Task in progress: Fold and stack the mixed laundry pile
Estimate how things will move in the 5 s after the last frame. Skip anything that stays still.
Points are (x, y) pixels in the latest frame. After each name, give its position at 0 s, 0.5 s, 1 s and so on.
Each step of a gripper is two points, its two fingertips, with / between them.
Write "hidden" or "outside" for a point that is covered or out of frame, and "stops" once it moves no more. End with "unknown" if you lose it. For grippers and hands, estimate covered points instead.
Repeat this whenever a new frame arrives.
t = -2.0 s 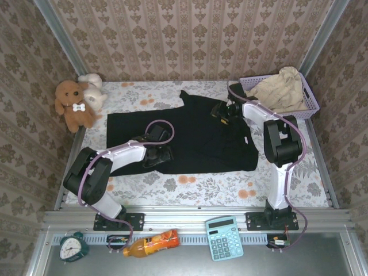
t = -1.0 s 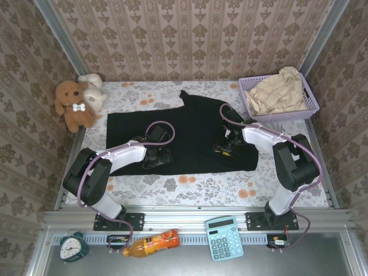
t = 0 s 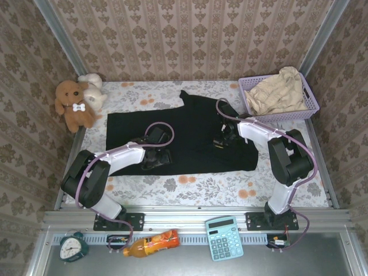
robot's left gripper: (156, 164)/(168, 160) (151, 166)/(165, 163) (166, 145)/(177, 143) (201, 131)/(212, 130) (210, 131)/(210, 131) (190, 122)/(205, 122) (191, 131)/(202, 130) (195, 136)/(202, 135) (201, 136)/(208, 135) (204, 135)/(204, 135) (184, 130)/(195, 128)
robot's right gripper: (217, 145)/(217, 145) (204, 117)/(216, 122) (226, 157)/(232, 159) (232, 159)/(238, 162) (232, 159)/(238, 161) (232, 159)/(238, 161) (233, 157)/(239, 159) (223, 129)/(228, 131) (223, 130)/(228, 133) (224, 129)/(229, 132) (227, 130)/(233, 133)

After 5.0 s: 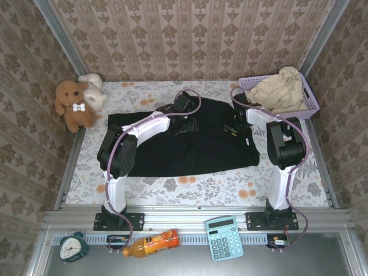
black T-shirt: (183, 140) (183, 140) (183, 140) (184, 140) (184, 140) (184, 140) (185, 148) (186, 160) stops
robot's left gripper: (184, 130)/(195, 128) (162, 146)/(182, 144) (132, 158)/(148, 149) (131, 160)/(146, 149) (131, 159)/(147, 148) (152, 148)/(154, 147) (159, 166)/(159, 166) (148, 153)/(159, 148) (179, 108)/(189, 104) (191, 108)/(191, 108) (212, 105)/(212, 105)
robot's right gripper: (227, 130)/(233, 133) (235, 134)/(244, 138) (245, 149)/(255, 153) (247, 158)/(247, 159) (255, 158)/(262, 162) (234, 151)/(239, 153) (232, 162)/(238, 165) (229, 145)/(240, 149) (224, 111)/(235, 115) (227, 109)/(238, 114) (232, 109)/(243, 114)

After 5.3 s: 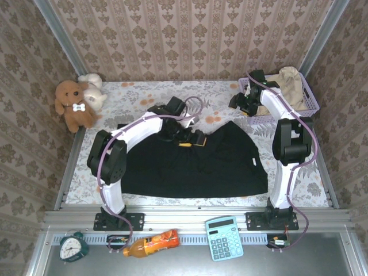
robot's left gripper: (191, 144)/(204, 144) (160, 124)/(177, 118) (144, 134)/(160, 124) (142, 134)/(158, 124) (140, 133)/(155, 123) (140, 133)/(155, 123) (136, 132)/(152, 123) (123, 133)/(139, 123) (124, 142)/(140, 131) stops
robot's right gripper: (231, 108)/(241, 113) (210, 119)/(220, 121) (192, 135)/(202, 133) (196, 140)/(198, 139) (205, 131)/(205, 131) (225, 139)/(226, 139) (235, 160)/(247, 168) (226, 164)/(235, 170) (227, 172)/(232, 174) (227, 177)/(233, 180) (229, 172)/(229, 172)

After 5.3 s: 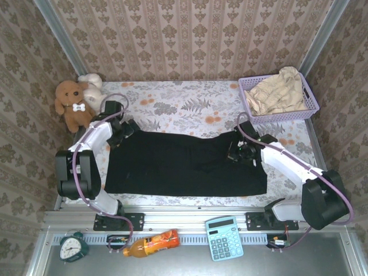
robot's left gripper: (119, 143)/(135, 131) (105, 133)/(117, 121) (112, 126)/(120, 117) (116, 128)/(117, 126) (116, 124)/(116, 124) (107, 140)/(107, 139) (105, 159)/(105, 159) (98, 170)/(109, 161) (110, 154)/(126, 143) (121, 157)/(135, 147) (120, 156)/(134, 145)
robot's right gripper: (230, 158)/(231, 158) (229, 123)/(230, 123) (225, 119)/(226, 119) (225, 120)/(225, 120) (226, 117)/(226, 117) (240, 140)/(240, 140) (251, 173)/(251, 174) (247, 178)/(255, 183) (245, 145)/(254, 150) (242, 130)/(249, 134) (245, 134)/(249, 136)

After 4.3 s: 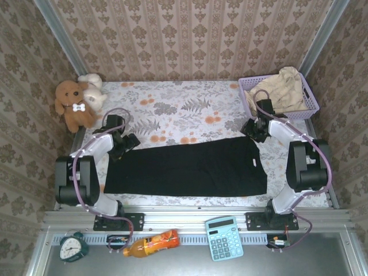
black T-shirt: (189, 170) (187, 169) (187, 169) (189, 170) (188, 171) (183, 164) (182, 153) (185, 151) (182, 150) (166, 144) (158, 145)
robot's left gripper: (121, 156)/(136, 145) (120, 156)/(134, 145) (120, 156)/(134, 146) (120, 156)/(134, 145) (118, 154)/(132, 144) (140, 150)/(140, 150) (150, 158)/(150, 158) (163, 136)/(170, 133) (158, 148)/(164, 145) (141, 139)/(148, 137) (134, 135)/(143, 133)
robot's right gripper: (244, 132)/(251, 137) (244, 133)/(250, 136) (250, 138)/(250, 138) (257, 152)/(257, 152) (263, 143)/(266, 144) (234, 157)/(236, 159) (212, 110)/(215, 112) (215, 108)/(222, 111) (225, 131)/(235, 135) (221, 121)/(230, 124) (229, 150)/(238, 153)

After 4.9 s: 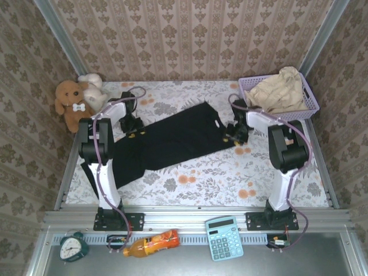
robot's left gripper: (134, 136)/(142, 134) (137, 132)/(152, 129) (149, 150)/(163, 145) (149, 150)/(163, 145) (149, 150)/(163, 145) (156, 142)/(168, 136) (170, 142)/(179, 138) (168, 142)/(175, 138) (170, 140)/(174, 137) (172, 137)/(174, 136) (165, 147)/(182, 139)
robot's right gripper: (227, 140)/(235, 143) (220, 147)/(228, 150) (200, 152)/(207, 154) (201, 146)/(201, 146) (207, 133)/(216, 136) (201, 141)/(211, 143) (213, 135)/(223, 138) (215, 140)/(224, 143) (216, 141)/(225, 144) (215, 141)/(224, 144) (209, 142)/(218, 145)

